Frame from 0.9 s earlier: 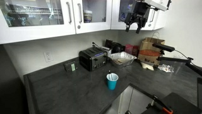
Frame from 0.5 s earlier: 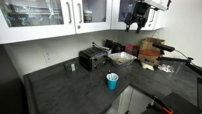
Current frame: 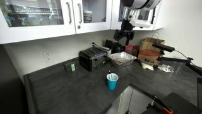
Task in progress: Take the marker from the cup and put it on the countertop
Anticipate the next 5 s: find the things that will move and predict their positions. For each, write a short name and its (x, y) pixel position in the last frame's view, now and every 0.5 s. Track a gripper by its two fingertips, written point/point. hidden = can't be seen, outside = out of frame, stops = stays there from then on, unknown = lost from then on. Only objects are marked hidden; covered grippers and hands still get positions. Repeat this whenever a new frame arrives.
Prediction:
gripper: (126, 45)/(117, 45) (118, 65)/(110, 67) (117, 71)/(108, 72) (115, 73)/(108, 74) (115, 74)/(108, 75) (114, 74)/(109, 75) (114, 75)/(108, 76) (114, 75)/(109, 77) (114, 78)/(109, 79) (111, 77)/(107, 78) (110, 77)/(108, 78)

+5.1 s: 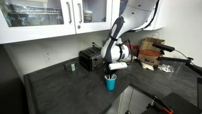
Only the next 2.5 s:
white marker with black cap: (110, 80) (110, 77) (109, 73) (104, 77) (97, 85) (89, 93)
gripper: (110, 77)/(108, 78) (110, 75)/(108, 75) (111, 70)/(109, 70) (105, 66)/(103, 66) (93, 75)/(91, 75) (91, 88)/(88, 88)

